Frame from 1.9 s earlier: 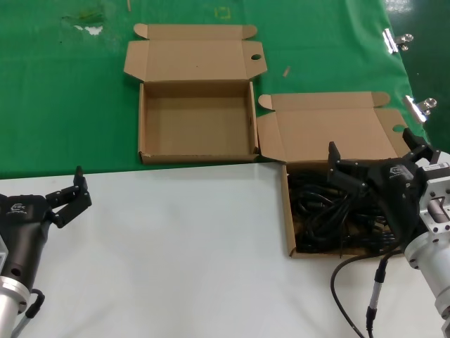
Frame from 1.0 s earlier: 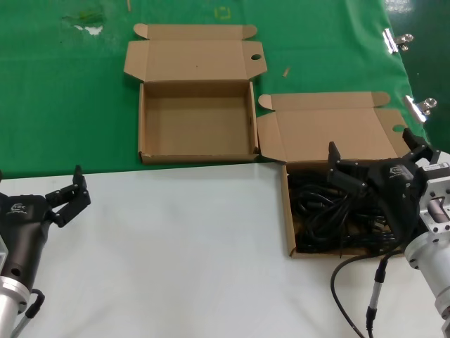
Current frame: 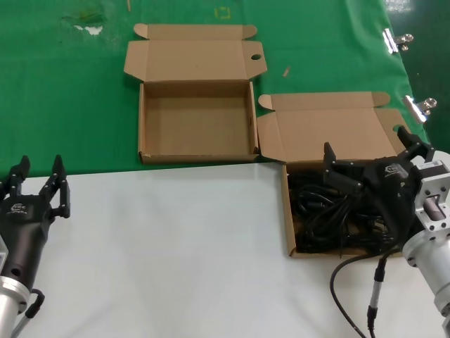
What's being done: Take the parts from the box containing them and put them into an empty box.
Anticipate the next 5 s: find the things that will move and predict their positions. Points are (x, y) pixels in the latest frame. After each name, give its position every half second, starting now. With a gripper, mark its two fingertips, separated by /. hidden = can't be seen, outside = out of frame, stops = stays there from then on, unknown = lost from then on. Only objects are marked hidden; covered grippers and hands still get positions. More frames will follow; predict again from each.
bundled black power cord: (339, 211) (339, 211) (339, 211) (339, 211) (339, 211) (339, 211) (339, 211) (339, 211) (339, 212) (341, 211) (344, 198)
robot's left gripper: (23, 159)/(58, 158) (36, 157)/(46, 157) stops
robot's right gripper: (328, 146)/(398, 130) (326, 144)/(393, 112) (304, 166)/(352, 106) (314, 193)/(332, 115) (355, 228)/(331, 154) (360, 228)/(322, 169) (371, 236)/(332, 182) (365, 230)/(331, 183) (357, 227)/(335, 196) (349, 222)/(341, 211) (344, 204)/(341, 198)

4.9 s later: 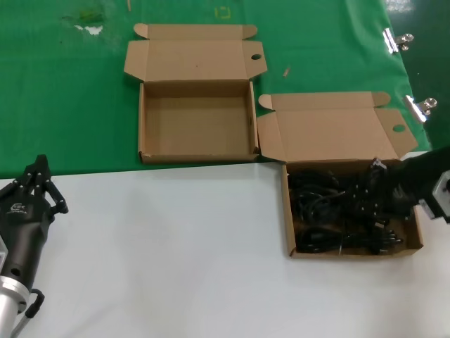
bundled black power cord: (344, 202) (346, 184) (296, 152) (246, 122) (220, 119) (199, 116) (196, 112) (191, 119) (181, 125) stops
robot's right gripper: (345, 210)/(341, 204) (344, 188)/(341, 181) (303, 157)/(301, 151) (247, 129)/(245, 122) (208, 125)/(206, 119) (197, 123)/(195, 117) (195, 118)/(193, 113) (200, 127)/(196, 115) (205, 126)/(198, 102) (212, 124)/(202, 74) (200, 146)/(199, 84)

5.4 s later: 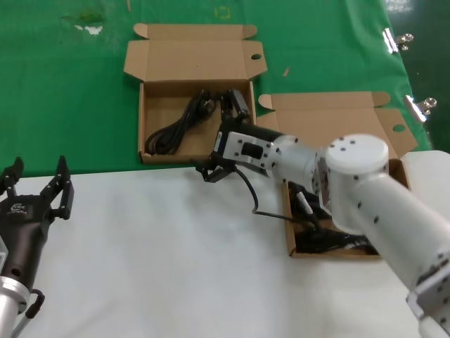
robot's left gripper: (28, 158)/(53, 158) (10, 162)/(68, 162) outside/(76, 166) stops
robot's right gripper: (191, 160)/(207, 99) (202, 164)/(238, 112) (239, 161)/(291, 123) (297, 155)/(362, 134) (330, 151)/(400, 138) stops

